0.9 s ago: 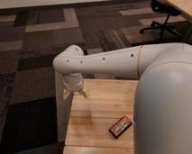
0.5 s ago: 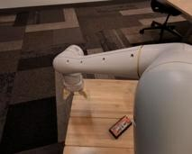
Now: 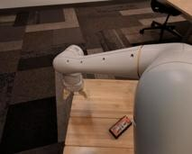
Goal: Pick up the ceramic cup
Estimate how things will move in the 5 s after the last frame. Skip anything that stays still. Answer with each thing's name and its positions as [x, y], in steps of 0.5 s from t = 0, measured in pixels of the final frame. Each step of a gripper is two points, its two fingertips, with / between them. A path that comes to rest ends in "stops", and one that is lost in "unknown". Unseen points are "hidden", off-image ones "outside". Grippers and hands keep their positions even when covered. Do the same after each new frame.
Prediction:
robot's right gripper: [67, 101]/[85, 98] [67, 101]/[85, 98] [67, 101]/[85, 98] [67, 101]/[85, 98] [67, 101]/[85, 98] [67, 101]/[85, 98] [67, 101]/[85, 98] [68, 100]/[86, 99] [77, 96]/[95, 96] [91, 92]/[110, 94] [94, 93]/[113, 95]

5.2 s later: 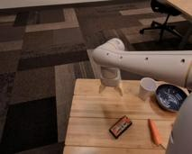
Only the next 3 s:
robot's right gripper: [103, 94]/[122, 95] [115, 95]/[132, 89] [119, 96]/[132, 85] [119, 96]/[132, 84] [124, 93]/[136, 82] [130, 92]/[142, 82] [133, 96]/[146, 87]

